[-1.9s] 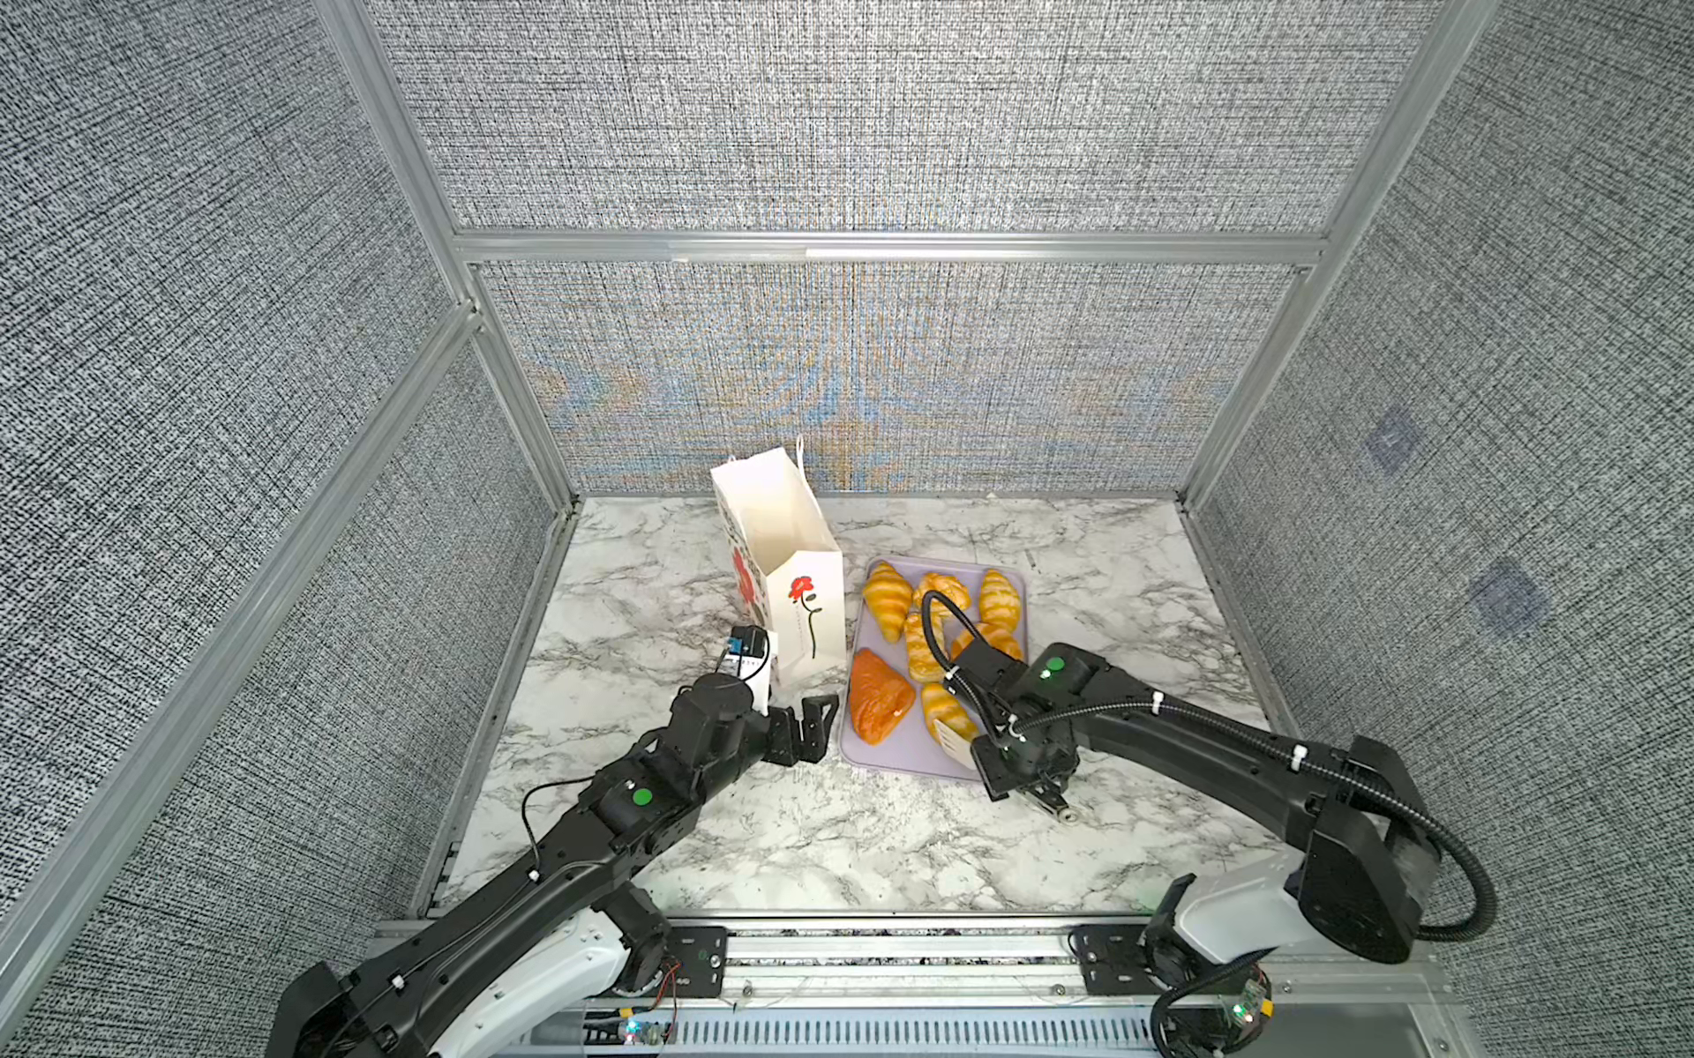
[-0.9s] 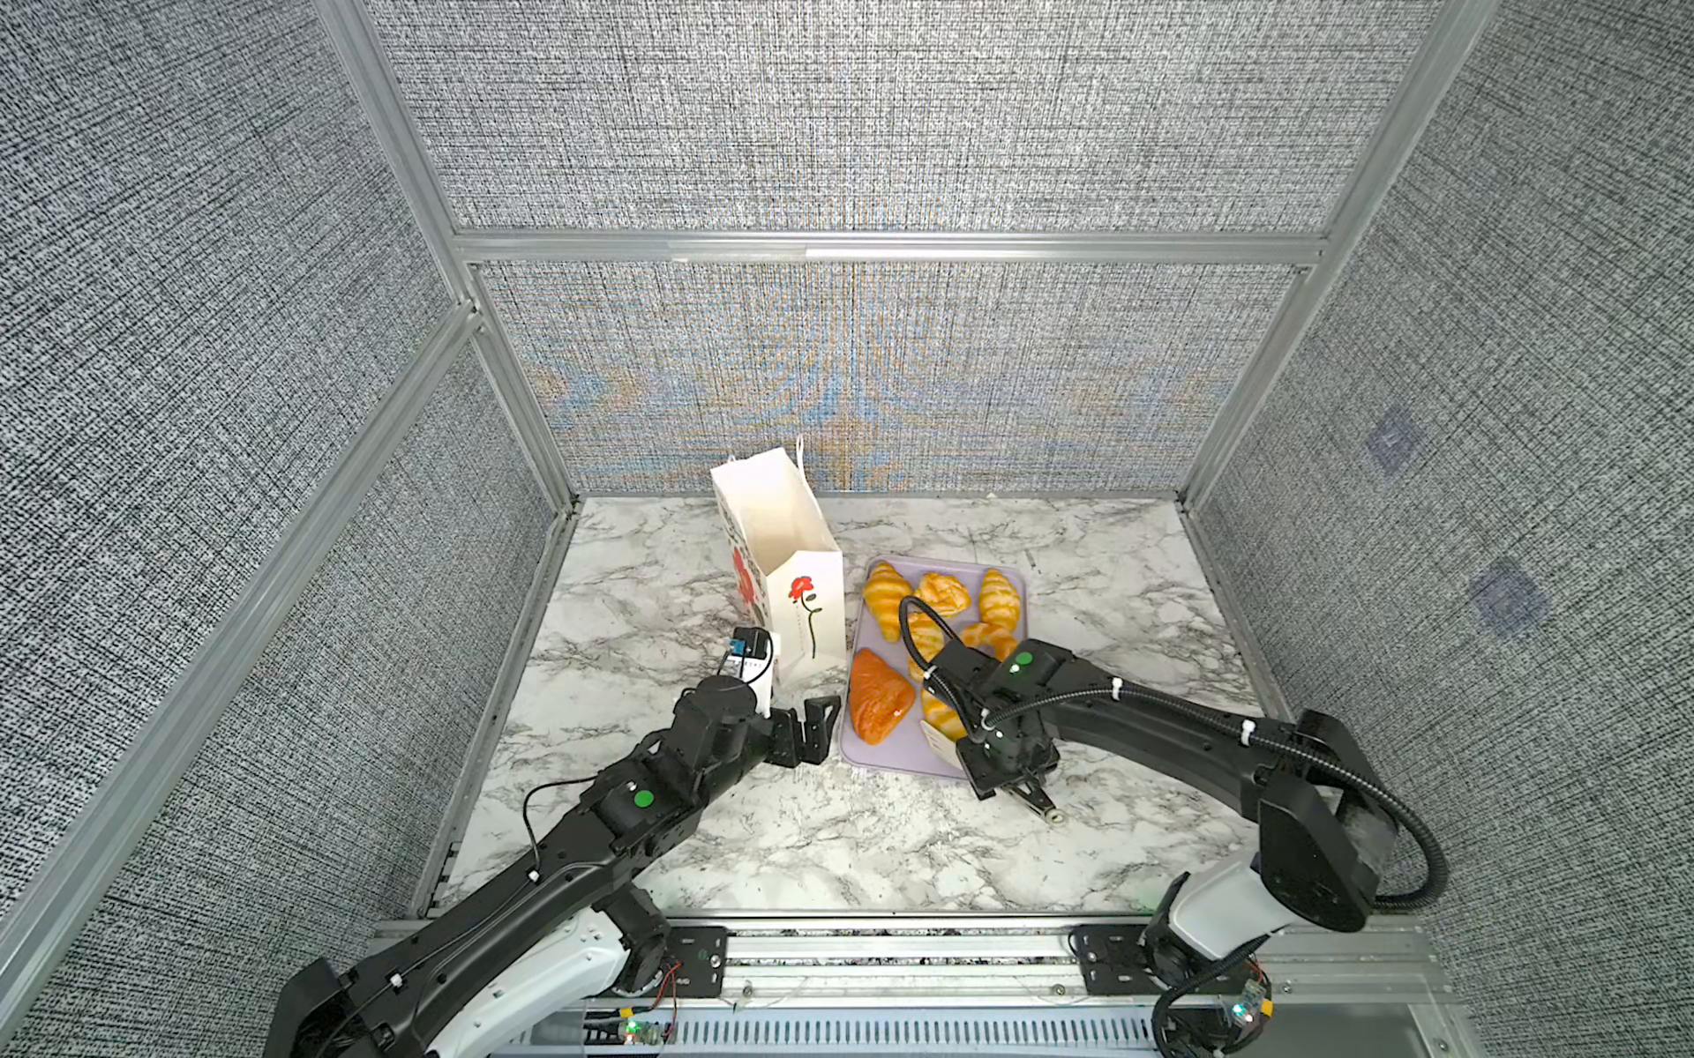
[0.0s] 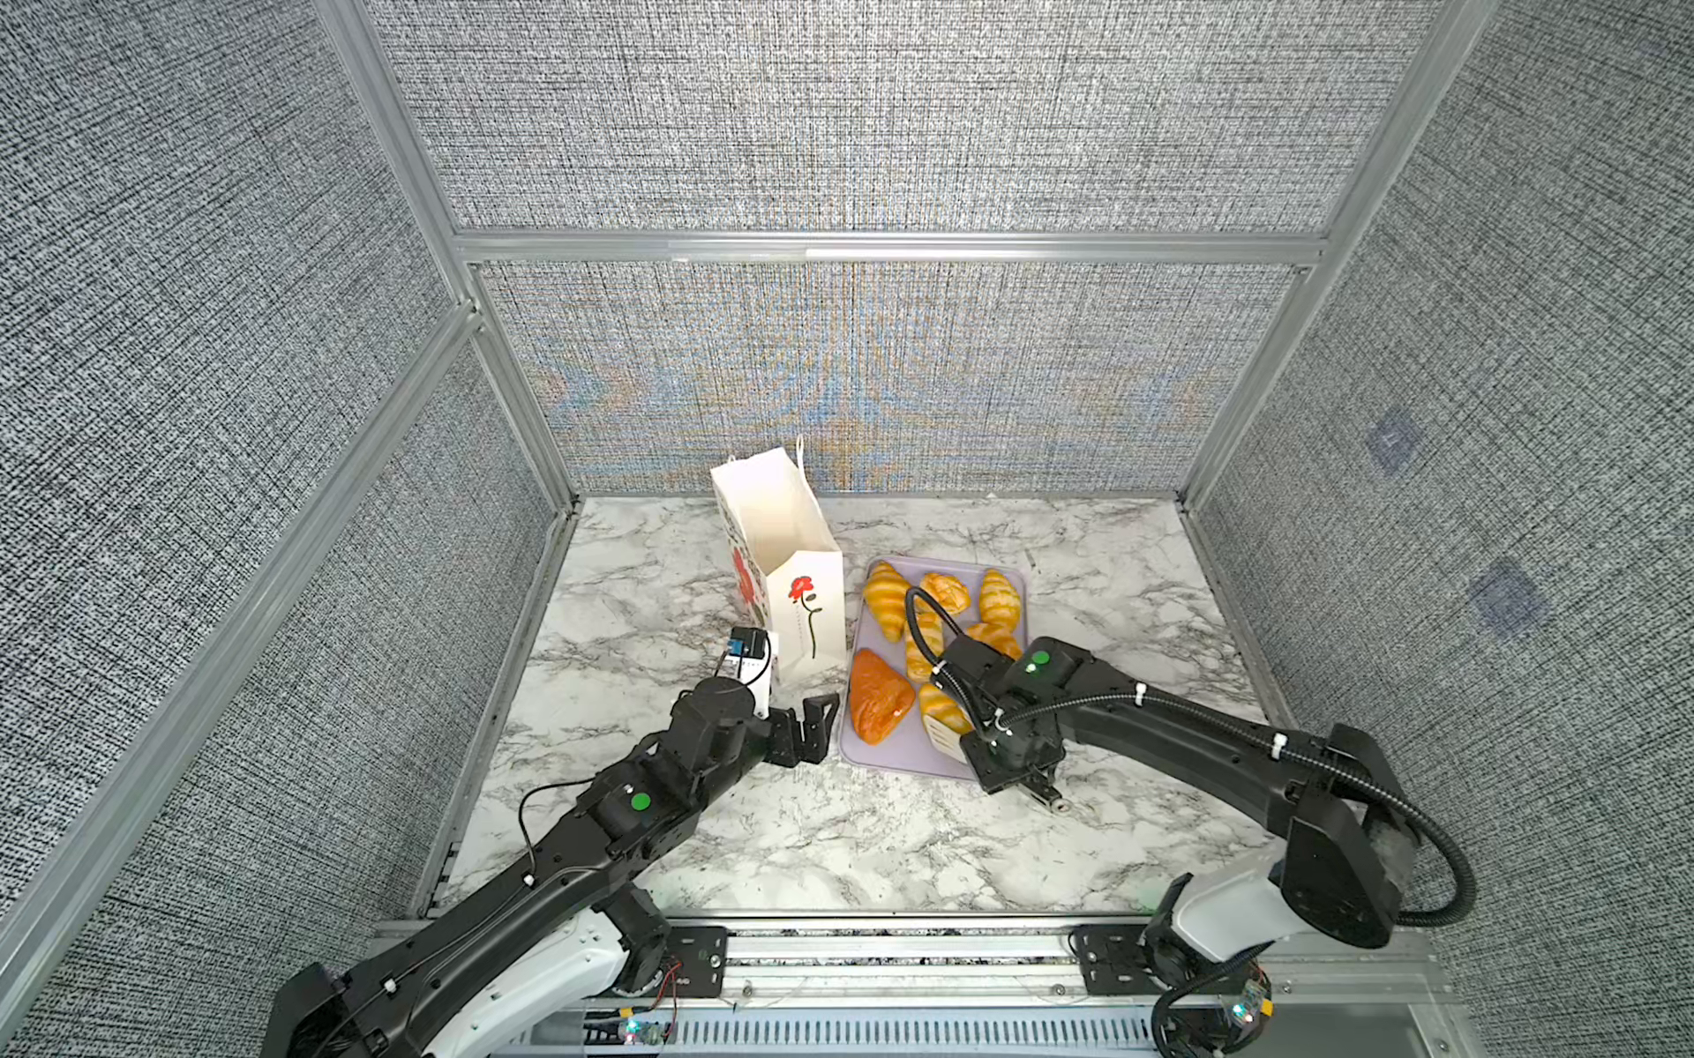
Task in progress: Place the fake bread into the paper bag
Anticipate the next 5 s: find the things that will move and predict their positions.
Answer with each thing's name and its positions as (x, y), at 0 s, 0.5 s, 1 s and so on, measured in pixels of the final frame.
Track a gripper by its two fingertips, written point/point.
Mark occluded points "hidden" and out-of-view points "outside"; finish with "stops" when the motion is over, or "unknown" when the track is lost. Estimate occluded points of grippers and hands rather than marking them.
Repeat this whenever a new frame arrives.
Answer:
long striped baguette: (934, 677) (932, 667) (929, 659) (914, 638) (900, 617) (877, 589) (842, 553) (796, 517) (791, 500) hidden hidden
left gripper: (807, 698)/(839, 698) (807, 698)/(839, 696) (807, 696)/(842, 690) (798, 687)/(826, 681) (788, 679)/(810, 672) (778, 674)/(796, 666) (766, 672)/(785, 664) (759, 672)/(778, 664) (757, 674)/(776, 667) stops
right gripper: (926, 719)/(963, 704) (921, 701)/(958, 682) (908, 664)/(945, 648) (891, 634)/(927, 617) (874, 603)/(909, 585) (850, 574)/(884, 554) (813, 543)/(847, 521) (767, 512)/(802, 486) (760, 495)/(797, 471) stops

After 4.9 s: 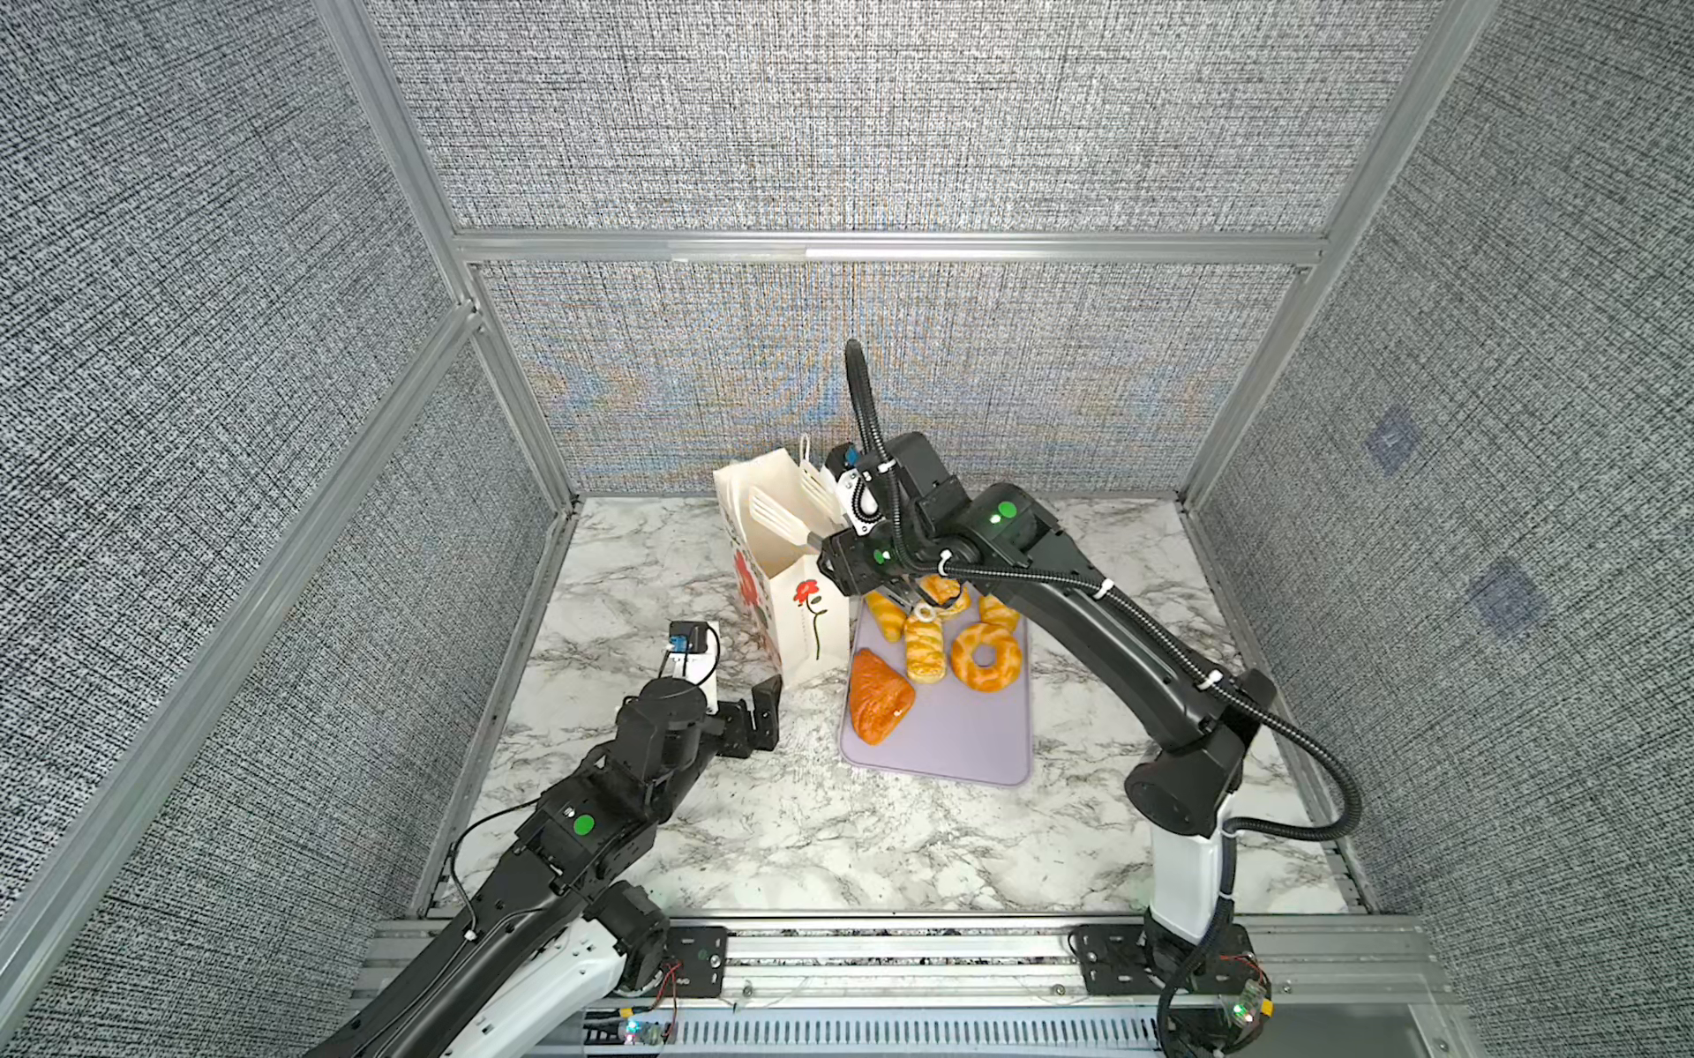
left gripper: (757, 685)/(781, 677) (752, 688)/(778, 680) (757, 693)/(786, 685) (756, 709)/(787, 701) (755, 726)/(789, 718) (754, 731)/(790, 722) stops
right gripper: (749, 495)/(807, 466) (761, 497)/(815, 468) (797, 522)/(850, 493) (837, 582)/(890, 557) (853, 651)/(904, 631) (849, 686)/(901, 666) (850, 705)/(899, 683) (863, 714)/(906, 689) stops

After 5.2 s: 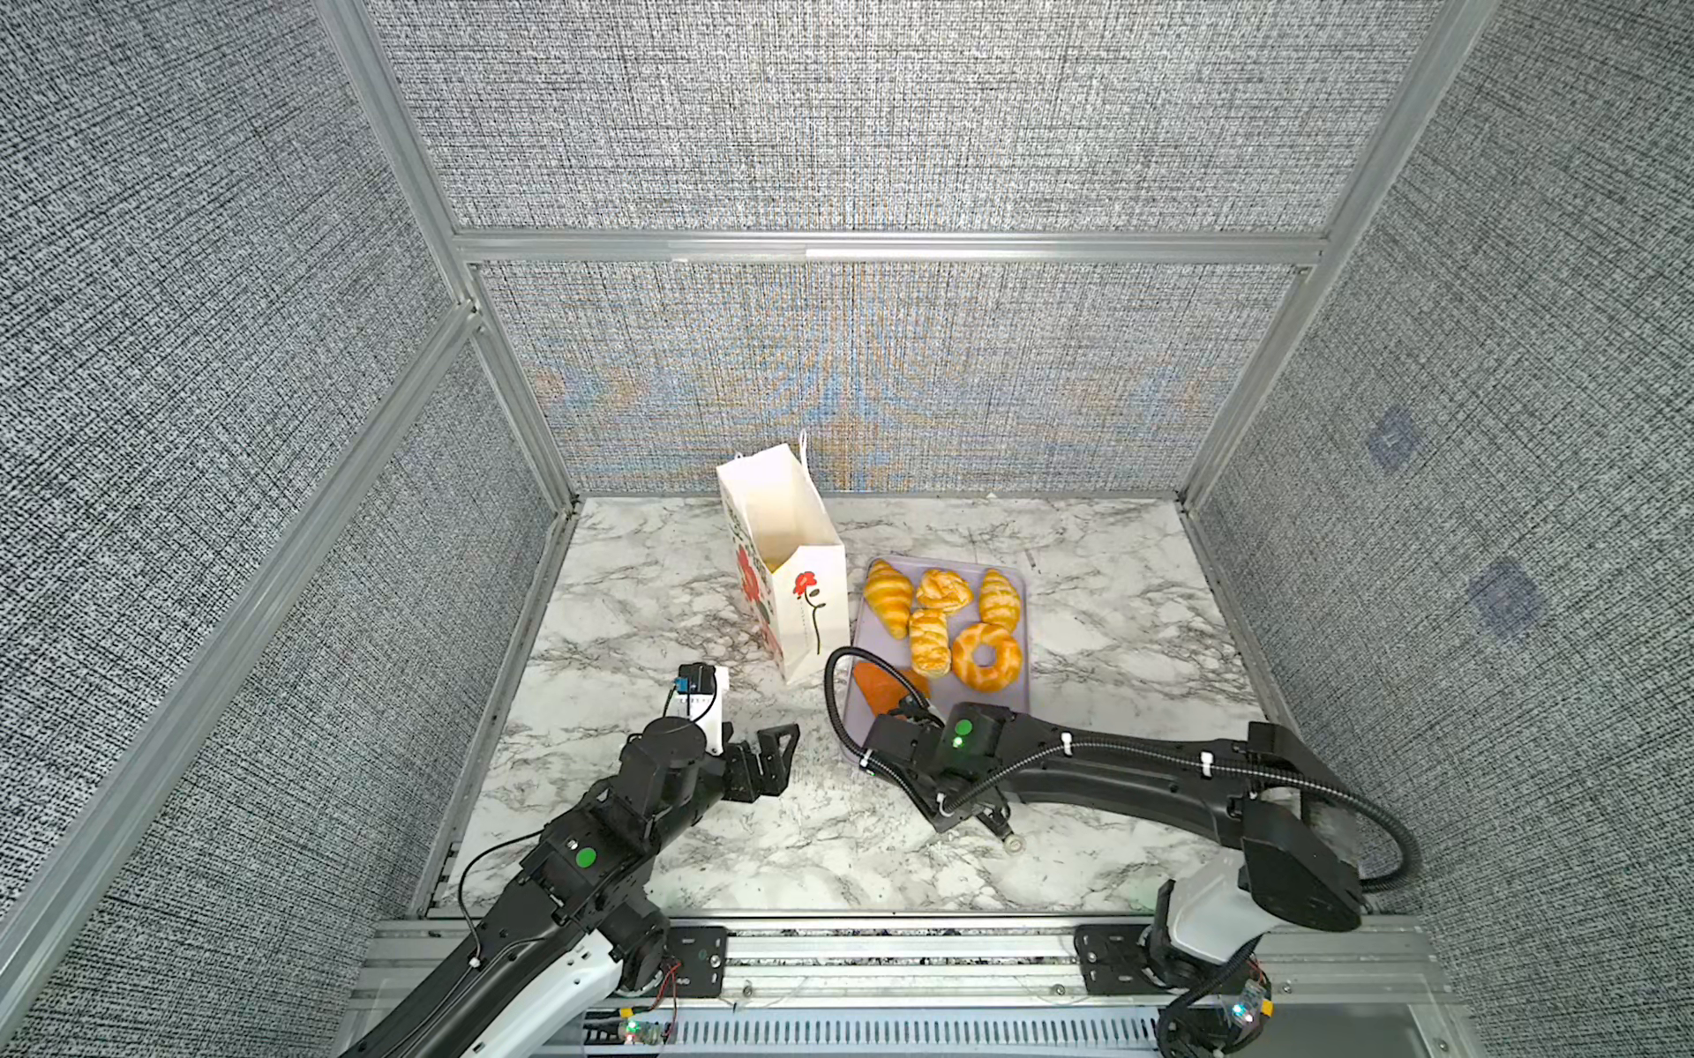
orange triangular pastry: (887, 693) (887, 693) (887, 693) (887, 690) (889, 674) (895, 656) (897, 630) (896, 599) (889, 565) (847, 530) (805, 500)
left gripper: (760, 733)/(799, 727) (760, 733)/(799, 727) (758, 733)/(797, 725) (754, 730)/(794, 722) (754, 722)/(791, 714) (773, 714)/(810, 706) (777, 697)/(810, 689) (782, 683)/(812, 673) (783, 667)/(811, 658) (768, 649)/(793, 641) (742, 644)/(764, 636)
right gripper: (860, 725)/(911, 698) (853, 720)/(904, 696) (854, 715)/(898, 691) (863, 704)/(900, 682) (879, 693)/(911, 672) (895, 667)/(921, 651) (897, 645)/(921, 631) (899, 615)/(923, 602) (894, 583)/(919, 570) (857, 555)/(883, 540) (816, 522)/(842, 508)

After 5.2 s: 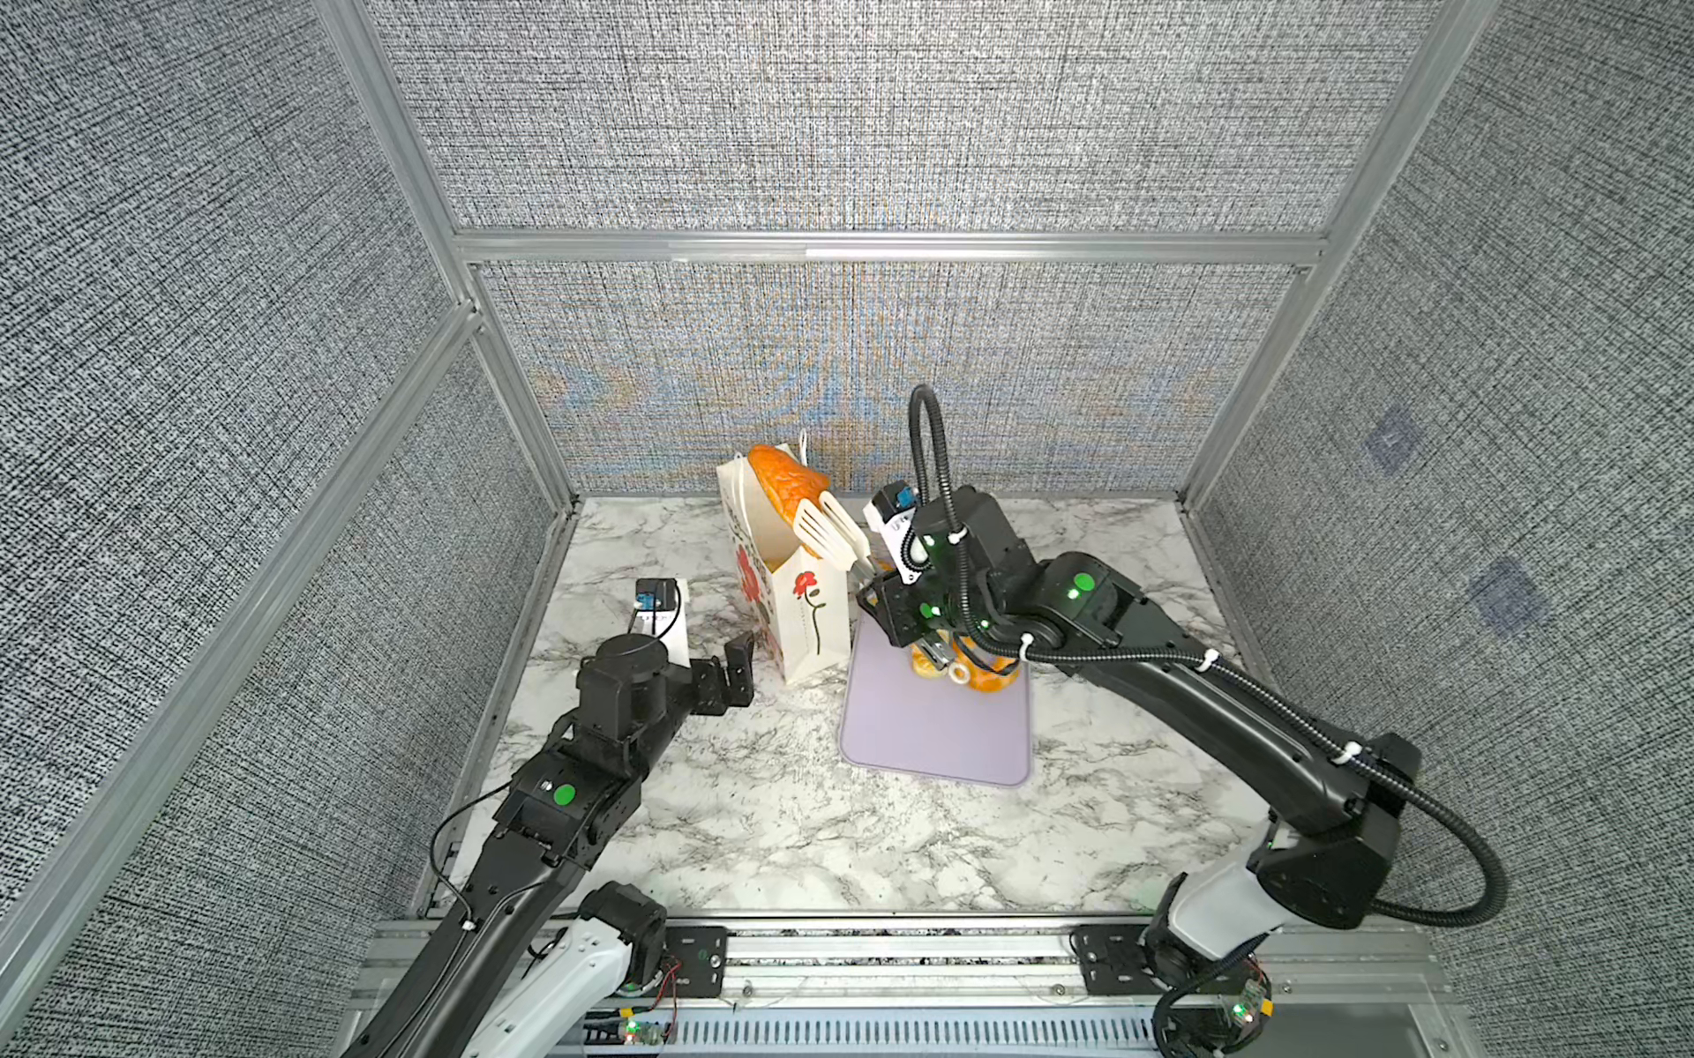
left gripper: (731, 643)/(752, 635) (732, 644)/(752, 638) (733, 647)/(753, 641) (736, 652)/(757, 645) (738, 656)/(760, 648) (739, 657)/(761, 649) (741, 660)/(769, 652) (742, 663)/(773, 653) (745, 664)/(777, 654) (763, 672)/(796, 662) (781, 680)/(815, 671)
right gripper: (799, 505)/(826, 492) (790, 501)/(818, 487) (781, 497)/(810, 484) (779, 488)/(809, 476) (779, 482)/(809, 471) (771, 493)/(808, 479) (771, 495)/(820, 475) (793, 509)/(843, 487) (818, 525)/(870, 504) (851, 544)/(905, 527) (884, 563)/(940, 549)

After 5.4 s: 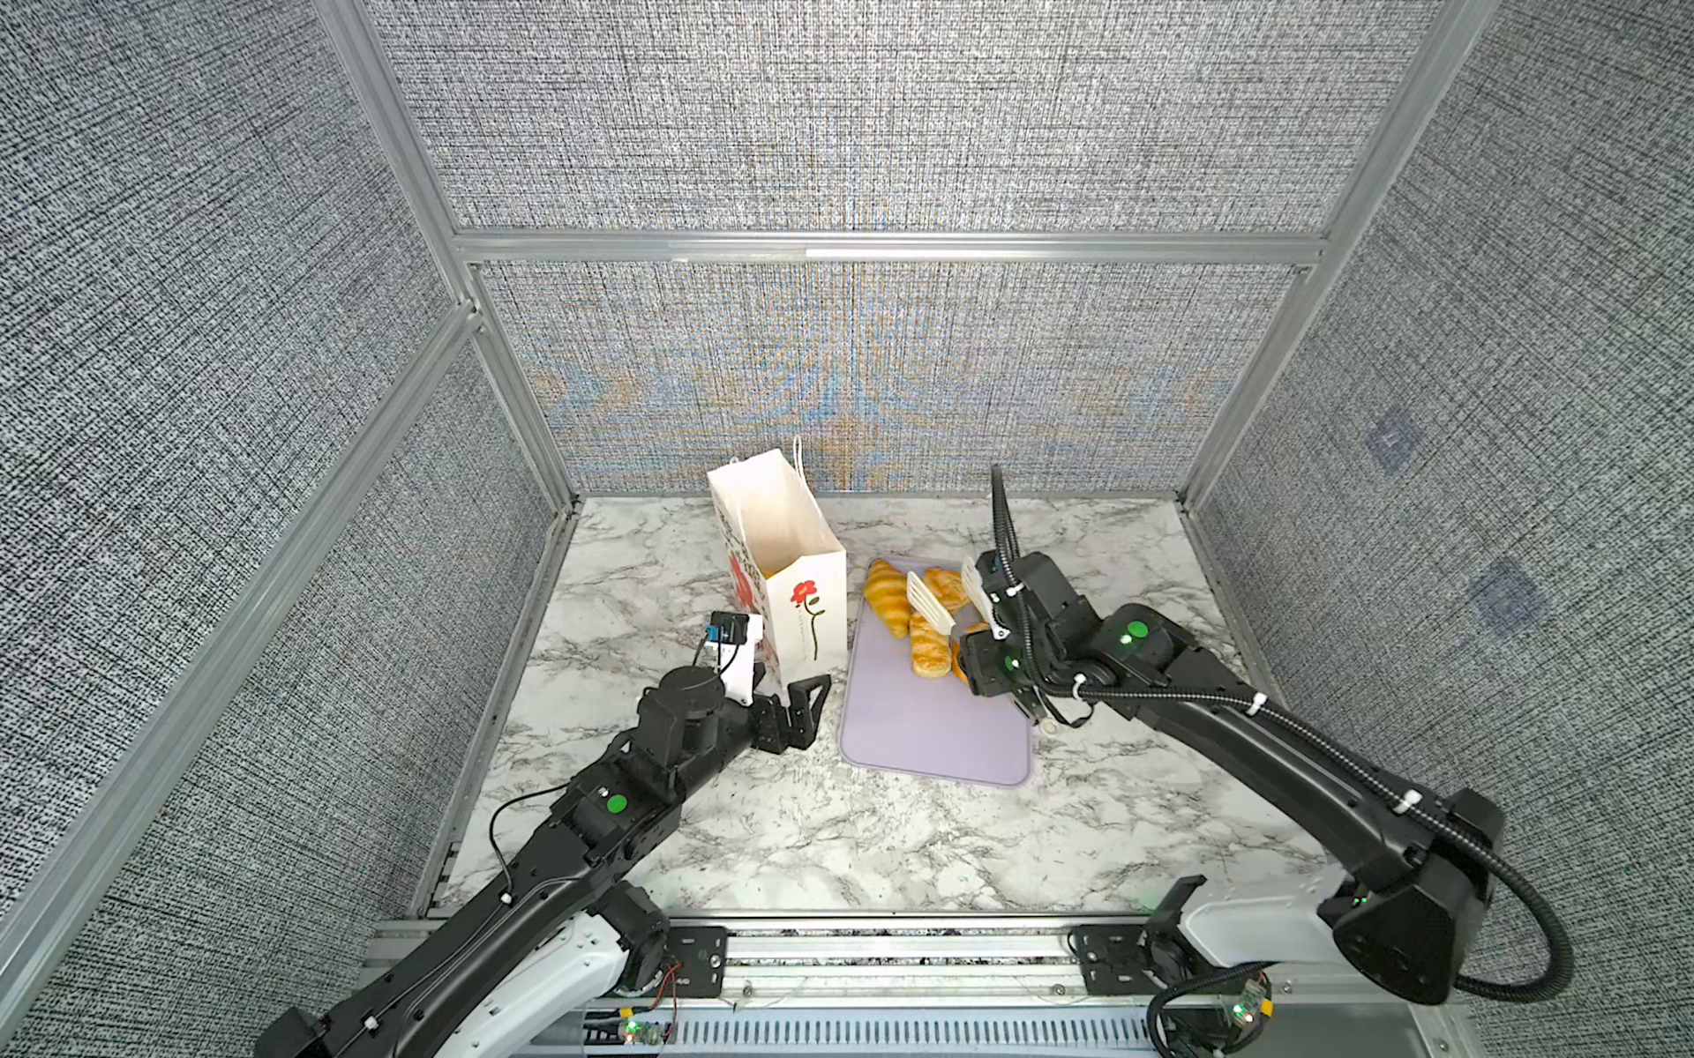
right gripper: (908, 577)/(966, 566) (941, 610)/(995, 604) (950, 644)/(996, 630) (945, 662)/(990, 645) (941, 672)/(985, 652) (938, 676)/(980, 655) (937, 677)/(975, 654) (933, 677)/(970, 653) (932, 682)/(963, 656) (937, 674)/(963, 653) (945, 664)/(966, 645)

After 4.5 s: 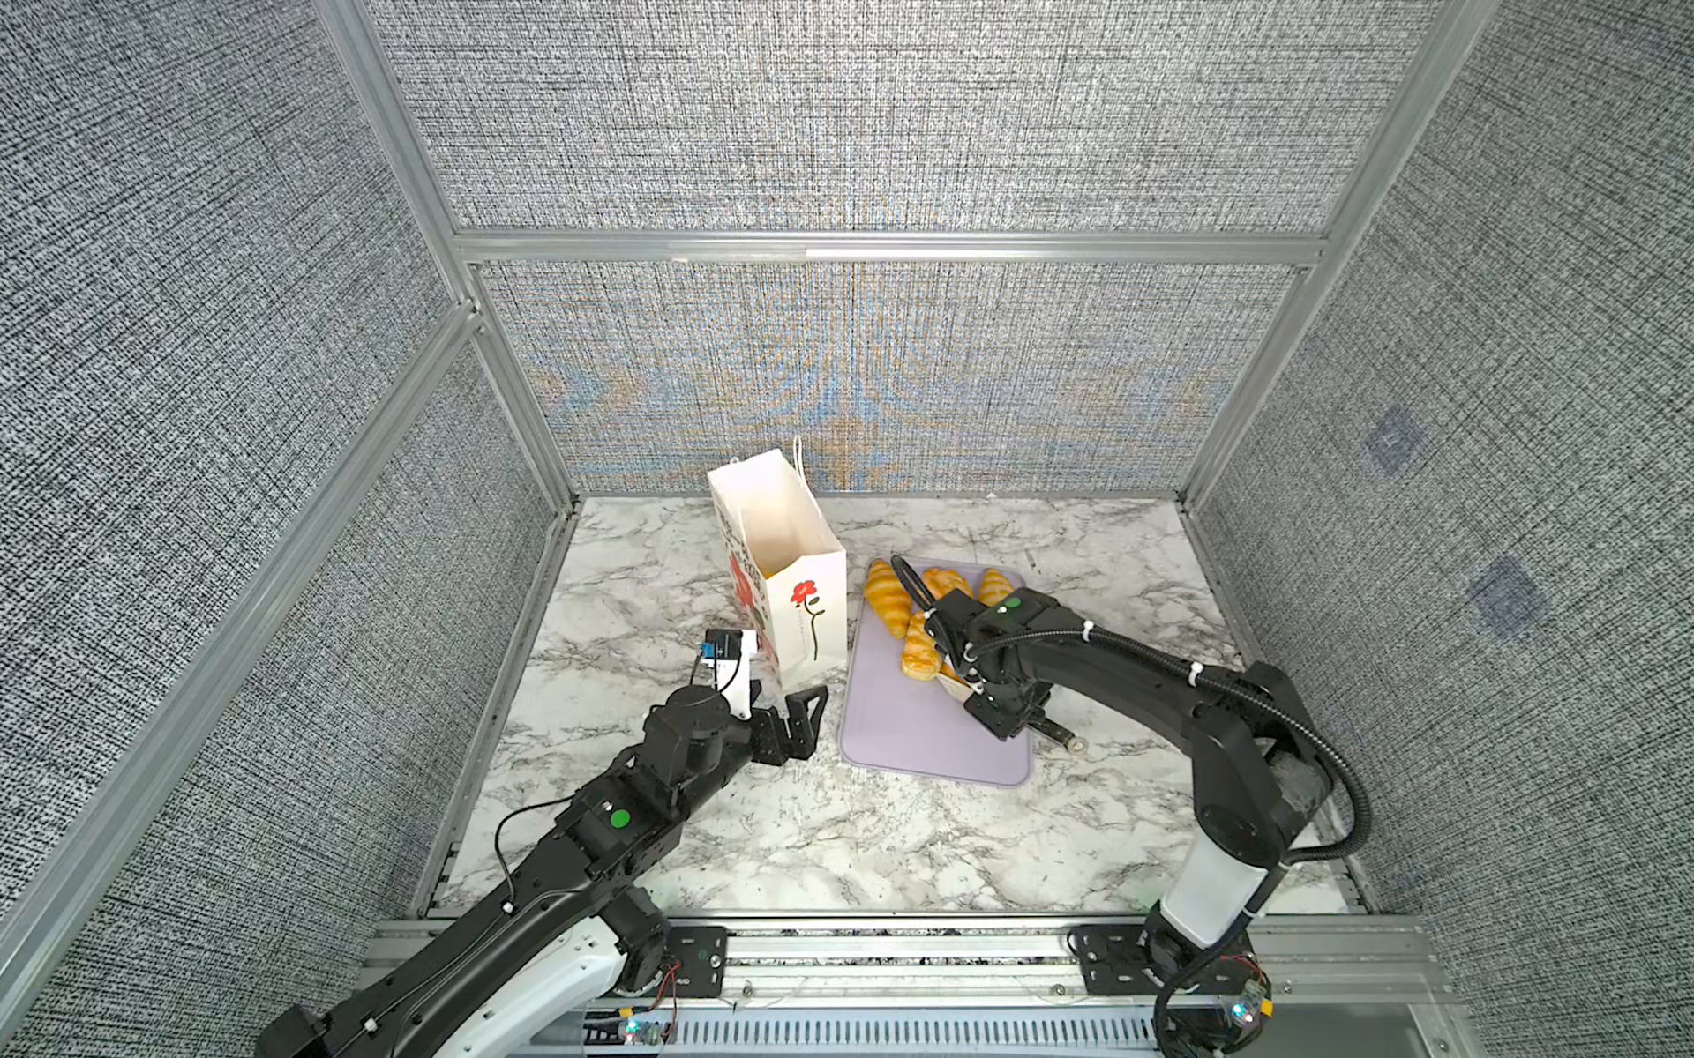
ring-shaped bread: (971, 661) (974, 656) (970, 643) (959, 629) (943, 605) (922, 577) (888, 549) (848, 531) (812, 517) (776, 503) (773, 500)
left gripper: (789, 696)/(826, 688) (789, 698)/(826, 690) (795, 700)/(832, 692) (796, 696)/(832, 688) (791, 687)/(824, 679) (790, 677)/(822, 667) (786, 663)/(814, 654) (773, 657)/(797, 647) (760, 661)/(783, 650) (746, 664)/(770, 653) (744, 667)/(768, 656)
right gripper: (937, 674)/(963, 653) (945, 664)/(966, 645) (946, 647)/(968, 631) (935, 627)/(956, 612) (915, 599)/(937, 585) (892, 569)/(914, 557) (858, 542)/(878, 530) (817, 527)/(836, 513) (783, 515)/(803, 500) (749, 503)/(770, 487) (746, 497)/(768, 481)

